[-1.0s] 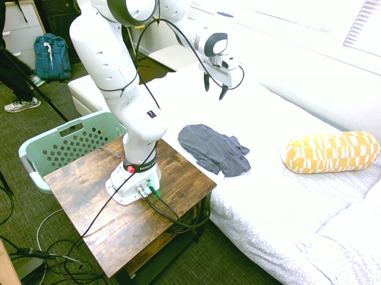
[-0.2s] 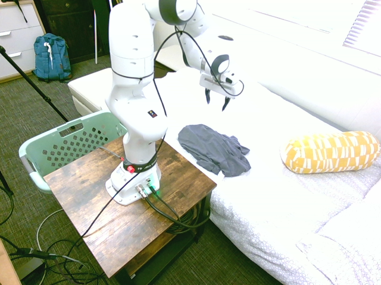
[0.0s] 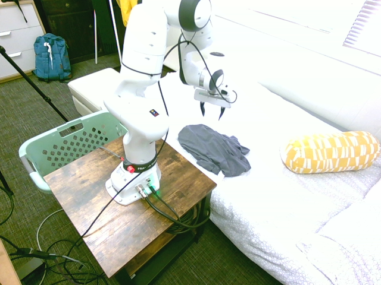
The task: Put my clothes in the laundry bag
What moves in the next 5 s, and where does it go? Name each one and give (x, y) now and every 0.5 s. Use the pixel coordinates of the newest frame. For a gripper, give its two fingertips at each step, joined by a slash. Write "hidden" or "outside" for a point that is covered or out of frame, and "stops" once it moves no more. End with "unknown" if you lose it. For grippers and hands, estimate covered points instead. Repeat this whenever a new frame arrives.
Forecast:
dark gray shirt: (214, 150) (214, 150) (214, 150) (214, 150) (214, 150) (215, 150) (216, 148) (206, 131) (171, 111) hidden (108, 133)
gripper: (149, 164)/(132, 161) (163, 191)/(145, 192) (165, 200)/(148, 203) (162, 203)/(145, 204) (157, 204)/(147, 204) (154, 203)/(152, 203) (158, 190)/(157, 190) (141, 149)/(140, 149) (82, 125)/(81, 125) outside outside

